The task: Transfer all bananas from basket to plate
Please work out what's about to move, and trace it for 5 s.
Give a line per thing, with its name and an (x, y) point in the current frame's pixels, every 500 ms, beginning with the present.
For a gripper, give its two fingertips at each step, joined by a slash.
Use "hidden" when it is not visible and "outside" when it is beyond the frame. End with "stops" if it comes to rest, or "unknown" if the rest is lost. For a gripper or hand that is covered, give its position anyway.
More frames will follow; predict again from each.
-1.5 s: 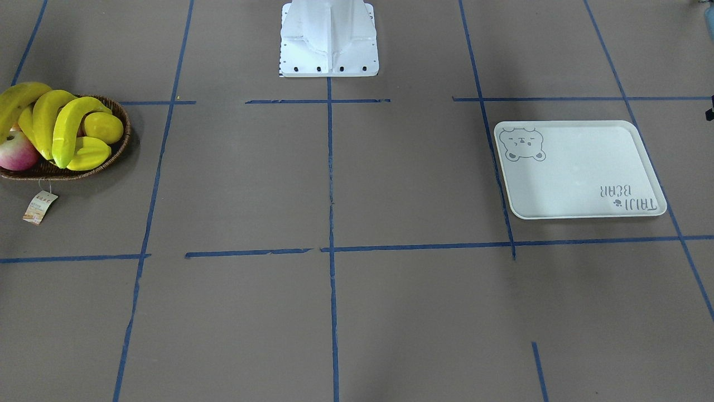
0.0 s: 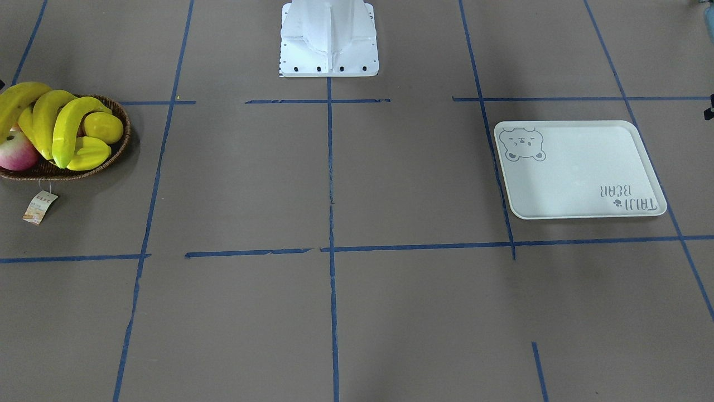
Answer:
dark yellow banana: (11, 107) (11, 108) (10, 108) (11, 101) (12, 86) (23, 77) (67, 91) (111, 105) (187, 112) (277, 115) (312, 112)
robot's left gripper: outside/(706, 118) outside/(706, 118) outside/(706, 118) outside/(706, 118) outside/(706, 118) outside/(707, 117) outside/(711, 129) outside/(710, 144) (681, 176)/(638, 158) (568, 180)/(531, 166) (448, 155)/(413, 145)
robot's right gripper: (14, 93)/outside (37, 101)/outside (39, 101)/outside (39, 100)/(6, 91) (37, 90)/(19, 86) (43, 53)/(26, 50) (57, 55)/(42, 56) (121, 82)/(106, 84) (215, 94)/(201, 97) (295, 97)/(283, 102) (338, 95)/(326, 101)

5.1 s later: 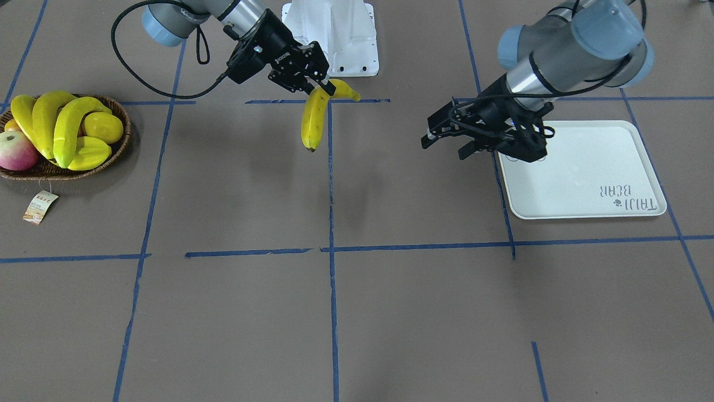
dark yellow banana: (317, 112) (337, 112) (351, 112) (354, 113) (356, 114) (374, 126) (399, 139) (456, 137) (531, 138) (607, 138) (628, 149)
robot's left gripper: (437, 152)/(402, 142) (377, 135)/(341, 125) (359, 125)/(326, 115) (351, 125)/(330, 119) (350, 126)/(337, 122) (369, 140)/(356, 137) (415, 162)/(403, 162) (467, 147)/(453, 148) (560, 130)/(546, 135) (616, 160)/(605, 165) (639, 168)/(630, 172)
robot's right gripper: (342, 95)/(329, 101) (361, 94)/(348, 102) (367, 93)/(354, 100) (367, 92)/(354, 100) (370, 88)/(352, 98) (365, 77)/(332, 95) (332, 88)/(295, 95) (278, 100)/(237, 99) (220, 96)/(173, 93) (152, 106)/(101, 105) (92, 104)/(38, 106)

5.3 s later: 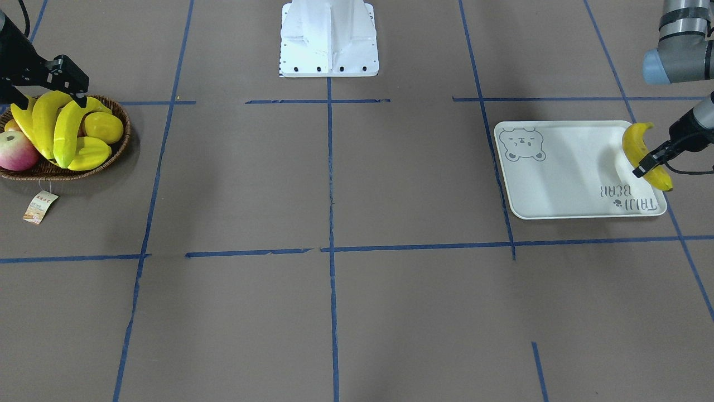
dark yellow banana: (643, 156) (639, 164) (636, 171) (634, 178) stops
greenish yellow banana: (70, 126) (70, 126) (70, 126) (70, 126) (70, 126) (70, 126) (70, 126) (70, 126) (70, 126) (70, 126) (94, 128)
robot's left gripper: (642, 171)/(634, 175) (640, 182)/(632, 186) (641, 186)/(633, 191) (644, 183)/(631, 190) (648, 176)/(624, 181) (646, 173)/(619, 173) stops
robot's right gripper: (84, 104)/(30, 106) (83, 105)/(29, 107) (83, 105)/(30, 106) (83, 105)/(30, 106) (76, 101)/(23, 102) (65, 98)/(19, 97) (106, 107)/(66, 100) (100, 106)/(62, 98) (101, 110)/(69, 103) (102, 116)/(77, 111) (98, 112)/(83, 109)

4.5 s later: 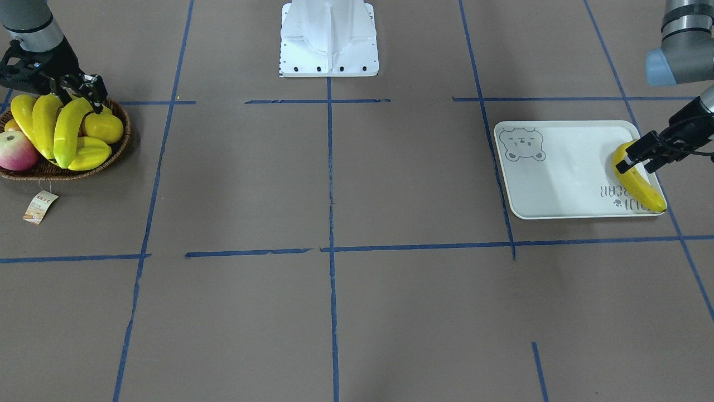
greenish yellow banana: (70, 126) (94, 128) (118, 129) (151, 131) (225, 135) (299, 138) (332, 138) (342, 136) (348, 139) (354, 141) (381, 146)
robot's left gripper: (644, 171)/(618, 171) (645, 171)/(618, 170) (643, 171)/(616, 171) (623, 183)/(595, 179) (523, 190)/(494, 182) (429, 171)/(398, 162) (370, 157)/(336, 145) (346, 149)/(315, 139) (335, 147)/(321, 143) (343, 151)/(330, 147) (381, 172)/(368, 170)
robot's right gripper: (102, 116)/(77, 111) (98, 112)/(83, 109) (115, 105)/(100, 103) (179, 118)/(166, 118) (259, 117)/(247, 119) (325, 120)/(313, 125) (355, 120)/(343, 125) (359, 118)/(347, 123) (360, 116)/(348, 121) (365, 109)/(340, 122) (358, 114)/(328, 128)

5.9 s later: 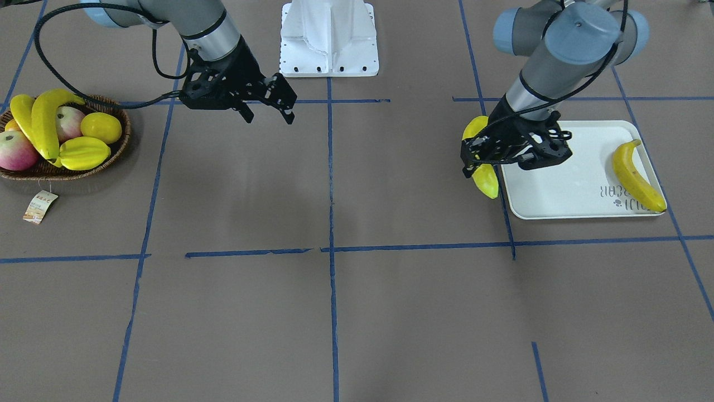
greenish yellow banana: (479, 157) (529, 165) (580, 173) (621, 179) (617, 181) (614, 183) stops
robot's left gripper: (512, 170)/(499, 174) (602, 168)/(592, 176) (624, 181)/(617, 190) (627, 191)/(622, 199) (629, 188)/(620, 201) (629, 177)/(611, 193) (620, 172)/(598, 180) (611, 174)/(587, 181) (606, 174)/(582, 180) stops
robot's right gripper: (273, 119)/(234, 117) (223, 107)/(177, 102) (199, 110)/(152, 104) (198, 109)/(151, 103) (197, 108)/(150, 103) (182, 104)/(135, 98) (150, 89)/(101, 85) (117, 93)/(73, 94) (81, 97)/(39, 99) (72, 104)/(31, 103) (77, 108)/(38, 107)

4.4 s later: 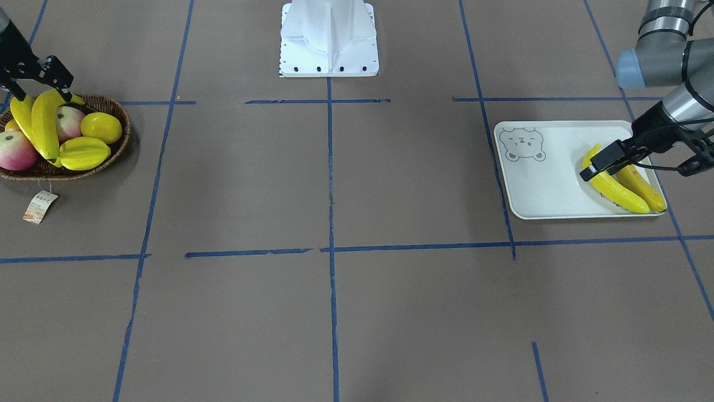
bright yellow banana: (47, 119) (48, 120) (48, 121) (51, 122) (59, 121) (82, 123) (163, 133) (243, 143) (296, 144) (326, 142) (332, 141)
robot's left gripper: (605, 174)/(582, 179) (605, 174)/(581, 179) (605, 174)/(581, 179) (604, 174)/(580, 179) (601, 173)/(576, 179) (579, 179)/(553, 181) (525, 180)/(496, 175) (464, 173)/(432, 160) (415, 167)/(382, 152) (364, 157)/(329, 144) (346, 154)/(317, 143)
robot's right gripper: (71, 102)/(29, 101) (77, 107)/(37, 107) (75, 110)/(40, 109) (71, 109)/(54, 109) (70, 100)/(53, 101) (104, 111)/(89, 113) (184, 123)/(171, 126) (272, 130)/(259, 133) (332, 127)/(318, 131) (355, 126)/(342, 131) (359, 125)/(345, 130)

